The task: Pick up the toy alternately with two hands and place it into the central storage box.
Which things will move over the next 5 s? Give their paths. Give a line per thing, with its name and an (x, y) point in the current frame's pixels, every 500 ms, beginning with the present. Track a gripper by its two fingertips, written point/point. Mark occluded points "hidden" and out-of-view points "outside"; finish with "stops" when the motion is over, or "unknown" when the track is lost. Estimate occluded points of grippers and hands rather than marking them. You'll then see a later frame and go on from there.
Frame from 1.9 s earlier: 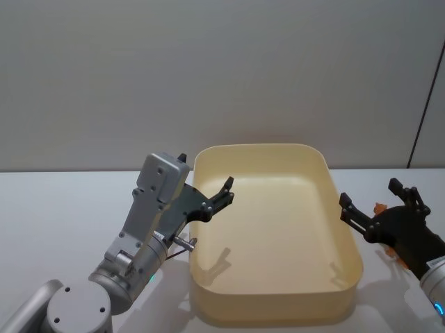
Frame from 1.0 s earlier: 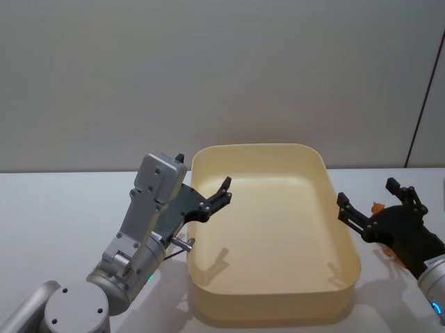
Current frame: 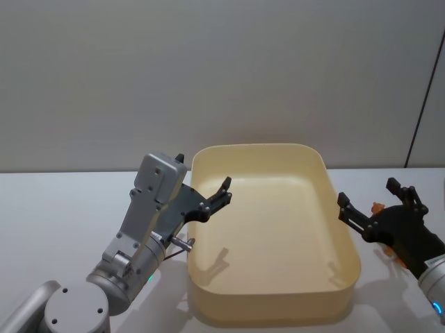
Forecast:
black toy panther: hidden hidden (429, 243) (429, 243) (429, 243) (429, 243) (430, 241) (430, 240) (433, 197) (416, 158) (364, 157)
robot's right gripper: (342, 194)/(389, 180) (372, 193)/(419, 179) (399, 216)/outside (434, 235)/outside (430, 247)/outside (416, 251)/outside (417, 248)/(444, 239) (422, 241)/(435, 237) (426, 196)/(440, 192) (405, 154)/(418, 150) (346, 164)/(357, 159)

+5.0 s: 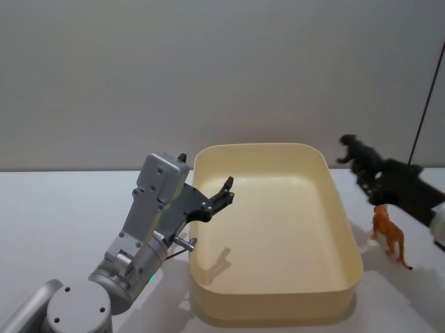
black toy panther: (364, 157) (299, 221) (297, 230) stops
orange toy tiger: (387, 232) (387, 232) (387, 232) (387, 232) (387, 232) (387, 232) (387, 232) (387, 232) (387, 232) (387, 223) (387, 187)
robot's right gripper: (346, 164)/(357, 159) (292, 182)/(308, 172) (274, 189)/(303, 171) (314, 171)/(350, 154) (363, 189)/(403, 174) (388, 230)/(429, 216) (387, 241)/(428, 228) (368, 233)/(406, 220) (367, 227)/(390, 219) (376, 216)/(388, 212) (375, 180)/(388, 175)

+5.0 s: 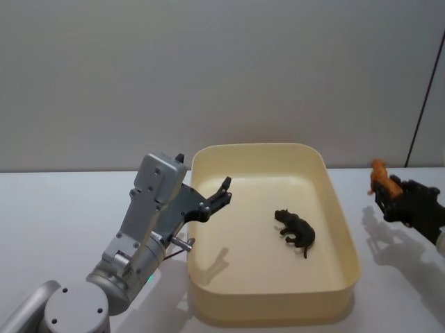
orange toy tiger: (387, 187) (338, 199) (288, 212) (256, 220) stops
robot's left gripper: (179, 158)/(223, 179) (179, 158)/(223, 179) (178, 158)/(223, 179) (178, 158)/(223, 179) (178, 158)/(223, 179) (178, 158)/(223, 179) (157, 162)/(203, 178) (122, 185)/(169, 194) (122, 195)/(166, 207) (117, 211)/(161, 222) (116, 223)/(159, 232)
robot's right gripper: (375, 180)/(388, 175) (342, 172)/(353, 167) (295, 178)/(307, 170) (271, 182)/(296, 166) (295, 175)/(327, 158) (329, 165)/(365, 150) (340, 162)/(377, 147) (344, 161)/(382, 147) stops

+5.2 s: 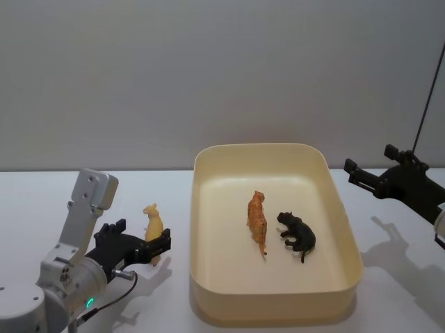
orange toy tiger: (256, 221) (256, 221) (256, 221) (256, 221) (256, 221) (256, 221) (256, 221) (256, 221) (256, 221) (259, 222) (270, 226)
yellow toy cow: (152, 234) (152, 234) (151, 234) (150, 233) (147, 228) (143, 206) (134, 158) (162, 136) (196, 134) (209, 159) (220, 222)
robot's left gripper: (119, 225)/(162, 235) (124, 228)/(165, 237) (125, 228)/(165, 237) (134, 230)/(157, 235) (138, 231)/(152, 234) (132, 206)/(147, 209) (124, 158)/(139, 161) (150, 137)/(165, 142) (190, 133)/(204, 139) (198, 144)/(212, 151) (192, 144)/(223, 159)

